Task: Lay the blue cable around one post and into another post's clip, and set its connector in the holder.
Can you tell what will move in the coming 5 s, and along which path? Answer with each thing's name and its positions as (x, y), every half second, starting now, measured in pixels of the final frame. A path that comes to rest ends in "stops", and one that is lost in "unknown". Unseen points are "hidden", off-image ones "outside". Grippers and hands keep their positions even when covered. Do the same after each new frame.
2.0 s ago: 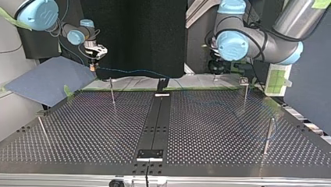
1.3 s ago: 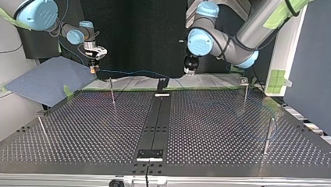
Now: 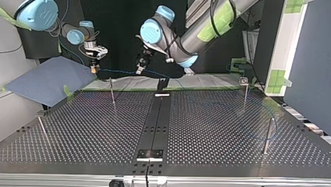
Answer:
robot's left gripper: (139, 69) (151, 68) (145, 68) (142, 72) (147, 67) (147, 68) (155, 57) (148, 60) (151, 63) (149, 68) (153, 72)

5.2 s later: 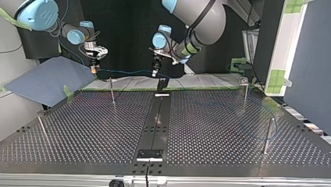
blue cable: (213, 103) (213, 103) (213, 103) (211, 103) (209, 103) (205, 102) (201, 102) (198, 101) (195, 101) (193, 103) (193, 105)
robot's left gripper: (154, 74) (156, 76) (155, 76) (155, 76) (150, 75) (141, 76) (137, 74) (131, 76) (125, 74) (127, 75) (131, 79)
robot's right gripper: (96, 70) (95, 70) (94, 70) (93, 70) (92, 70) (83, 72) (77, 73) (75, 75) (74, 76) (68, 79) (66, 79)

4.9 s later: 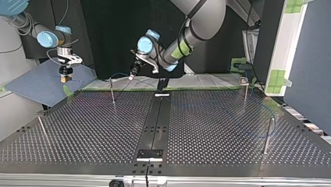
robot's left gripper: (130, 78) (131, 80) (127, 78) (127, 81) (127, 80) (128, 73) (129, 74) (128, 77) (127, 79) (131, 80) (135, 83)

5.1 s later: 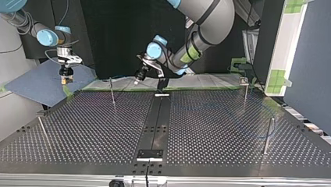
robot's left gripper: (136, 83) (137, 82) (137, 83) (137, 84) (137, 85) (135, 86) (135, 89) (136, 89) (134, 87) (129, 79) (127, 76)
robot's right gripper: (67, 81) (69, 81) (70, 81) (70, 82) (73, 82) (72, 84) (71, 87) (70, 88) (72, 87) stops

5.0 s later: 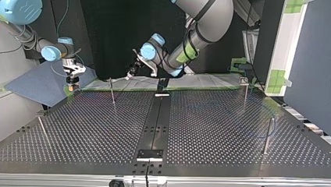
robot's left gripper: (127, 76) (118, 70) (115, 76) (121, 76) (122, 74) (122, 74) (122, 74) (123, 74) (126, 78) (127, 81) (130, 82)

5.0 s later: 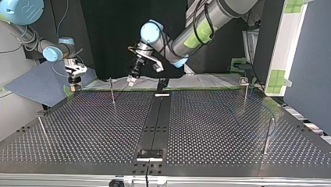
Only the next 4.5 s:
blue cable: (194, 102) (194, 102) (194, 102) (194, 102) (194, 102) (194, 102) (193, 102) (193, 102) (190, 104) (182, 104)
robot's left gripper: (130, 82) (132, 81) (138, 77) (157, 83) (170, 80) (180, 72) (184, 60) (189, 47) (192, 40) (192, 40)
robot's right gripper: (76, 88) (77, 88) (78, 88) (79, 88) (79, 88) (75, 91) (74, 94) (80, 102) (75, 102) (59, 103)

